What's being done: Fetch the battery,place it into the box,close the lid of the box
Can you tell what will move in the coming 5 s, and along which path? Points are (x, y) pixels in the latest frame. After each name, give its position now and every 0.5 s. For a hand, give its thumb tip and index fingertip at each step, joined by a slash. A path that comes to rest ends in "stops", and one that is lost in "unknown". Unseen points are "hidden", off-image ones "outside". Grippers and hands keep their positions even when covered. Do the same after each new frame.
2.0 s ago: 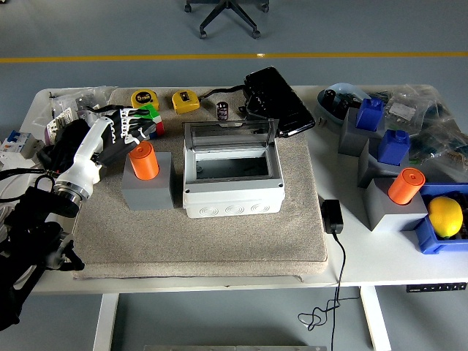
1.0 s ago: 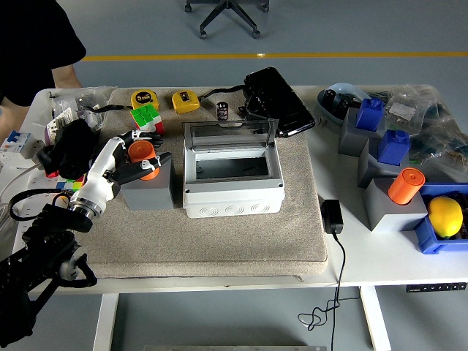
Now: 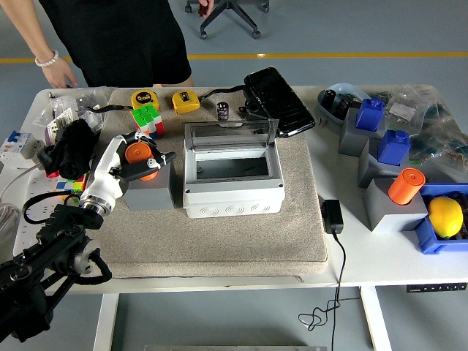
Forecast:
orange cylindrical battery: (142, 162) (148, 159) (160, 145) (190, 146) (224, 156) (248, 165) (247, 164) (241, 165) (238, 170) (238, 171) (244, 171)
black and white robot hand: (175, 154)/(155, 144) (178, 146)/(159, 139) (199, 142)/(176, 126) (240, 154)/(213, 124) (274, 173)/(251, 135) (290, 190)/(276, 147) (286, 188)/(274, 146) (284, 186)/(265, 147) (285, 186)/(264, 151) (291, 185)/(273, 146) (311, 151)/(291, 114)
human hand with bracelet on the left: (76, 86)/(69, 95) (111, 66)/(106, 73) (133, 58)/(131, 64) (135, 64)/(133, 70) (133, 69)/(131, 77) (134, 72)/(131, 79) stops
human hand with watch on the right: (203, 5)/(205, 18) (213, 58)/(217, 72) (216, 103)/(224, 119) (217, 120)/(227, 137) stops

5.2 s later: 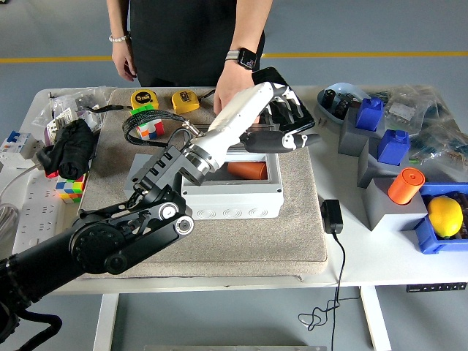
tinted transparent box lid: (231, 137) (230, 137) (230, 145) (232, 157) (232, 166) stops
black and white robot hand: (319, 137)/(298, 101) (268, 127)/(248, 97) (266, 152)/(250, 123) (278, 165)/(261, 132) (278, 153)/(262, 123) (223, 96)/(209, 76) (120, 46)/(109, 38) (66, 37)/(56, 34) (51, 33)/(42, 31) (51, 35)/(42, 33) (56, 38)/(46, 37)
human hand with bracelet on the left: (135, 74)/(132, 81) (136, 74)/(133, 81) (135, 73)/(132, 80) (136, 68)/(134, 76) (132, 45)/(131, 52) (121, 20)/(121, 26) outside outside outside outside outside
human hand with watch on the right: (217, 117)/(224, 137) (214, 117)/(222, 135) (213, 118)/(224, 136) (216, 121)/(227, 137) (209, 114)/(225, 129) (120, 73)/(132, 90) (4, 31)/(1, 42) outside outside outside outside

